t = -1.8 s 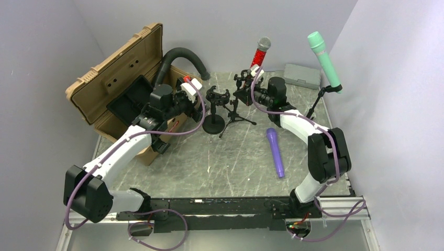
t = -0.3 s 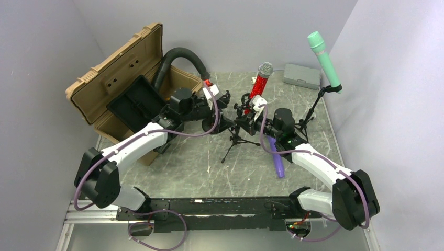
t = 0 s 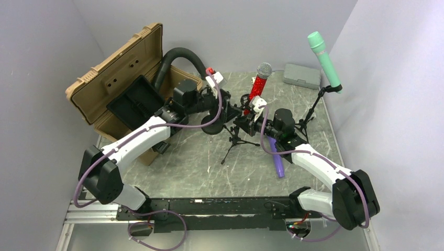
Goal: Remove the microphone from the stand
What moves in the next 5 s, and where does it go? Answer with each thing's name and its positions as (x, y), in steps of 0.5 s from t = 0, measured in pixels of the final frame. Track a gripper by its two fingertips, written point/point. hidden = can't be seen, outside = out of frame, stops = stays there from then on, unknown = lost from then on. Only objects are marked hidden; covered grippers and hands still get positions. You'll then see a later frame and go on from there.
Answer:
red glitter microphone: (257, 89) (257, 89) (257, 89) (255, 88) (255, 91) (254, 94) (254, 97) (256, 93) (263, 82) (280, 82) (290, 106)
robot's left gripper: (231, 97)/(242, 112) (233, 100)/(245, 113) (240, 106)/(245, 113) (240, 107)/(245, 112) (239, 111)/(242, 117) (237, 114)/(240, 120) stops
robot's right gripper: (233, 121)/(234, 120) (233, 122)/(234, 120) (232, 123)/(234, 120) (231, 133)/(237, 121) (238, 129)/(244, 114) (248, 113)/(258, 103) (244, 101)/(253, 93) (246, 95)/(252, 91) (251, 85)/(257, 80) (273, 69)/(282, 64) (284, 104)/(292, 101)

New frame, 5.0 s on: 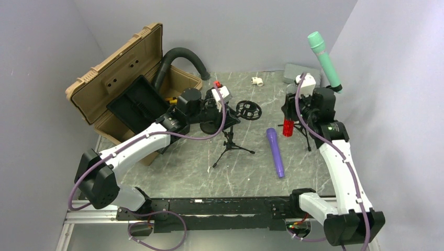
red glitter microphone: (290, 111) (289, 138) (292, 145) (292, 148) (292, 148) (290, 148) stops
black tripod stand with ring mount: (234, 132) (234, 132) (234, 132) (234, 132) (234, 132) (234, 132) (234, 132) (234, 132) (233, 125) (237, 113) (241, 109)
robot's left gripper: (236, 114)/(239, 120) (235, 114)/(239, 121) (235, 115)/(238, 121) (234, 115)/(238, 121) (234, 115)/(238, 121) (234, 115)/(238, 121) (234, 115)/(238, 121) (234, 115)/(238, 121) (233, 108)/(237, 114) (229, 86)/(232, 91) (232, 82)/(235, 86)
robot's right gripper: (283, 108)/(291, 105) (282, 132)/(289, 131) (286, 140)/(294, 139) (283, 146)/(290, 145) (283, 146)/(290, 145) (282, 146)/(291, 145) (280, 145)/(292, 144) (281, 124)/(294, 119) (261, 134)/(268, 125) (241, 136)/(243, 123) (232, 128)/(232, 117)

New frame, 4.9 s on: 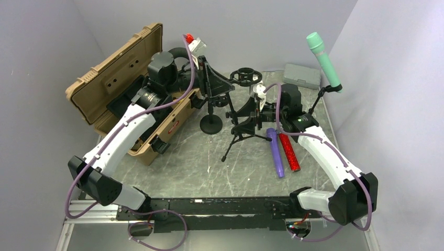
robot's left gripper: (232, 83)/(234, 87) (232, 81)/(235, 85) (228, 79)/(234, 89) (215, 90)/(220, 108) (228, 102)/(230, 113) (232, 105)/(232, 110) (232, 107)/(232, 111) (233, 112)/(233, 115) (226, 104)/(227, 114) (224, 94)/(229, 110) (230, 102)/(231, 111)
robot's right gripper: (232, 128)/(233, 116) (231, 127)/(231, 123) (231, 127)/(231, 125) (230, 123)/(230, 121) stops

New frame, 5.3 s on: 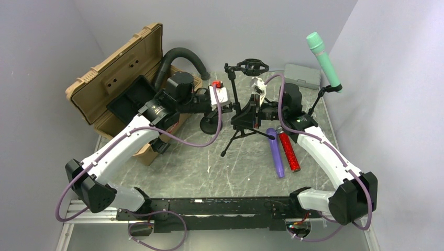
robot's left gripper: (232, 107)/(232, 109) (235, 112)/(235, 113) (231, 103)/(233, 118) (231, 99)/(235, 118) (235, 108)/(235, 111) (235, 109)/(236, 117) (237, 105)/(238, 116) (238, 110)/(239, 114) (232, 106)/(234, 119) (213, 82)/(221, 105) (230, 69)/(233, 98)
robot's right gripper: (230, 122)/(231, 120) (233, 123)/(233, 121) (234, 123)/(234, 120) (234, 124)/(235, 121) (235, 123)/(236, 121) (236, 123)/(236, 121) stops

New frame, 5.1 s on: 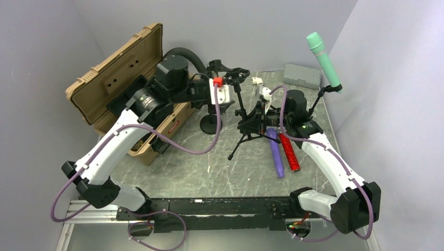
black tripod stand with ring mount: (246, 110) (244, 114) (243, 117) (243, 116) (244, 114) (247, 113) (249, 113) (251, 113) (251, 114) (241, 119) (246, 106)
robot's left gripper: (232, 71)/(235, 100) (241, 101)/(237, 127) (227, 90)/(233, 117) (230, 111)/(234, 132) (235, 103)/(241, 116) (241, 103)/(247, 115) (244, 100)/(250, 110) (245, 96)/(251, 105) (250, 103)/(252, 108) (250, 103)/(251, 105) (256, 91)/(258, 94)
robot's right gripper: (237, 126)/(238, 124) (237, 126)/(238, 124) (238, 123)/(239, 121) (238, 118)/(239, 116) (237, 118)/(238, 116) (238, 118)/(238, 115) (238, 118)/(238, 116) (238, 119)/(239, 117) (238, 119)/(239, 117) (240, 122)/(247, 109) (247, 125)/(254, 111)

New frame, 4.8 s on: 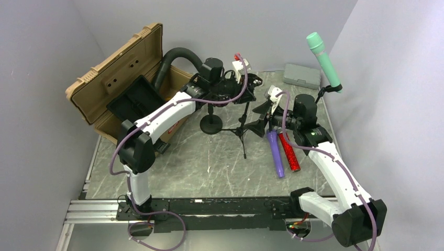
black tripod stand with ring mount: (243, 112) (251, 94) (251, 95) (251, 98) (252, 103) stops
robot's left gripper: (254, 96)/(256, 99) (259, 80)/(261, 83) (259, 82)/(261, 85) (257, 84)/(259, 86) (247, 97)/(255, 104) (245, 98)/(255, 108) (245, 86)/(254, 99) (238, 86)/(247, 102) (229, 94)/(238, 112) (227, 97)/(236, 115) (227, 97)/(236, 115)
robot's right gripper: (245, 125)/(252, 111) (249, 125)/(257, 112) (253, 124)/(262, 112) (256, 122)/(266, 111) (256, 122)/(266, 111) (258, 121)/(269, 110) (271, 115)/(284, 108) (283, 117)/(298, 113) (302, 117)/(317, 118) (307, 110)/(320, 112) (307, 105)/(317, 106)

